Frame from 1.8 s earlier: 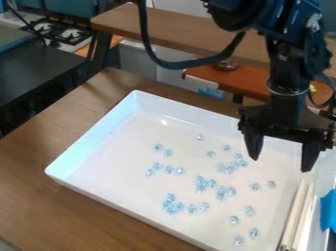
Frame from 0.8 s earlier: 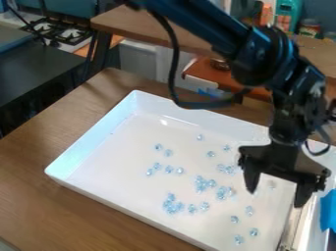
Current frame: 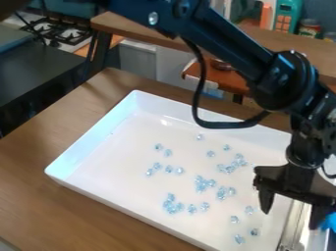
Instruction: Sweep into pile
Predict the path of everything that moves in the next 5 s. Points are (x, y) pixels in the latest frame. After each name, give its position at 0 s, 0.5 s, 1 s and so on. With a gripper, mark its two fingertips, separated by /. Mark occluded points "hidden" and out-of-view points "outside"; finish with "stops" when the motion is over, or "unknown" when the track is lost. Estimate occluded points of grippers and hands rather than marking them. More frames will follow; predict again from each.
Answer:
aluminum bar: (296, 218) (294, 219) (292, 220) (268, 213) (231, 202) (194, 191) (162, 180) (139, 170) (152, 154) (226, 159) (274, 177)
blue crystal beads: (207, 184) (207, 184) (207, 184) (201, 183) (192, 181) (183, 178) (170, 176) (151, 175) (140, 175) stops
white tray: (203, 176) (203, 176) (203, 176) (203, 176) (203, 176) (203, 176) (202, 177) (199, 181) (197, 183) stops
black robot gripper: (266, 213)/(313, 229) (270, 221)/(307, 234) (274, 229)/(300, 239) (253, 226)/(274, 235) (216, 214)/(235, 224) (178, 202)/(197, 213) (146, 191)/(163, 201) (121, 180)/(139, 189) (132, 162)/(151, 172) (211, 169)/(233, 175) (260, 186)/(283, 193)

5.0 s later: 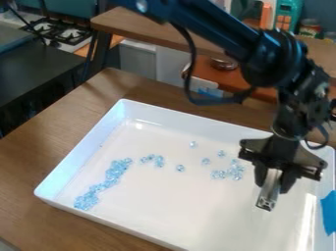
aluminum bar: (274, 177) (263, 175) (242, 172) (207, 169) (174, 161) (157, 163) (133, 171) (131, 167) (141, 145) (156, 136) (162, 140)
blue crystal beads: (140, 175) (140, 175) (138, 175) (131, 174) (122, 173) (115, 175) (104, 178) (94, 179) (87, 180) stops
black robot gripper: (260, 186)/(283, 193) (250, 185)/(271, 191) (231, 182)/(251, 188) (196, 179)/(216, 184) (165, 171)/(184, 173) (148, 174)/(167, 174) (125, 184)/(144, 181) (122, 179)/(142, 177) (132, 156)/(153, 152) (150, 150)/(169, 145) (156, 156)/(175, 149)

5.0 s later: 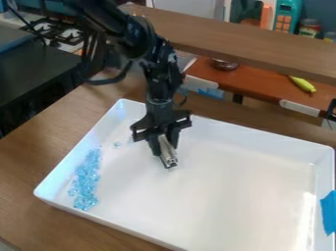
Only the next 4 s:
aluminum bar: (162, 140) (148, 150) (133, 162) (113, 183) (124, 191) (185, 189) (234, 199) (265, 211) (265, 211)
blue crystal beads: (87, 180) (87, 181) (86, 181) (82, 187) (79, 191) stops
black robot gripper: (156, 156)/(175, 149) (143, 164)/(161, 158) (128, 177)/(146, 170) (107, 199)/(126, 192) (115, 207)/(136, 200) (175, 203)/(197, 198) (226, 209)/(250, 208) (257, 216)/(288, 220) (251, 213)/(296, 221)

